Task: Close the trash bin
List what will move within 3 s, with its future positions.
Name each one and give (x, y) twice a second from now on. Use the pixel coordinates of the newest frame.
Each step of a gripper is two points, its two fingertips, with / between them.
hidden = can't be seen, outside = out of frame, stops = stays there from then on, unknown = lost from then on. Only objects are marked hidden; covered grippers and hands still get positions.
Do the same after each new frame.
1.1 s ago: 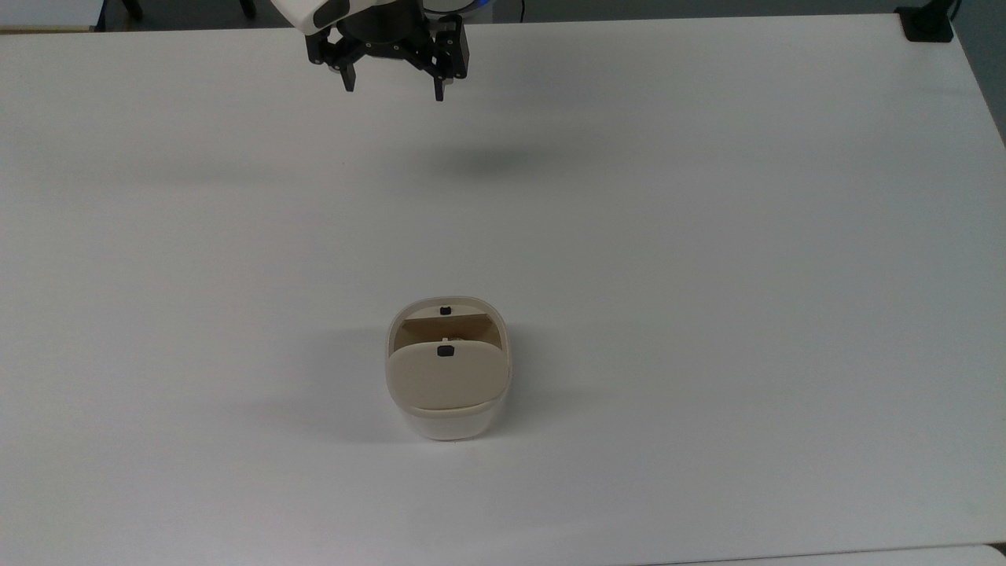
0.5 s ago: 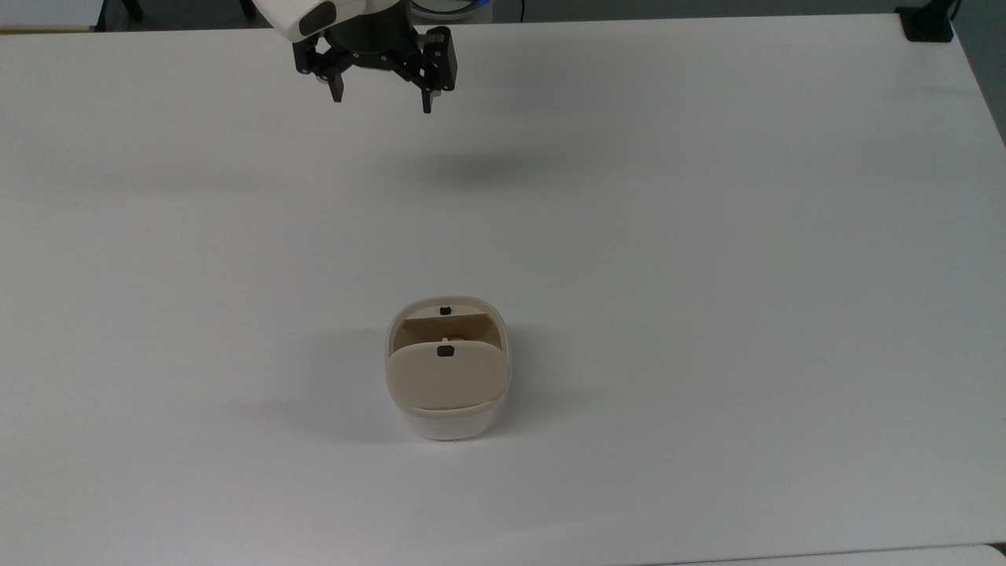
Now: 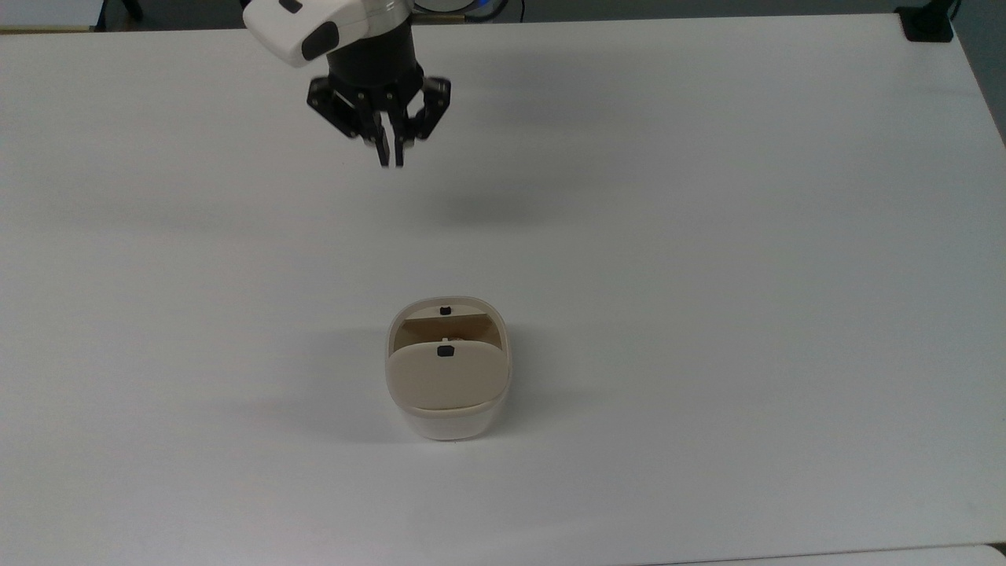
beige trash bin lid: (448, 376) (448, 376) (448, 376) (448, 367) (447, 355) stops
gripper: (385, 158)/(403, 158) (398, 282)/(398, 282) (432, 365)/(433, 365) (448, 364)/(449, 364) (447, 332)/(448, 332) (448, 329)/(449, 329) (434, 291)/(452, 291)

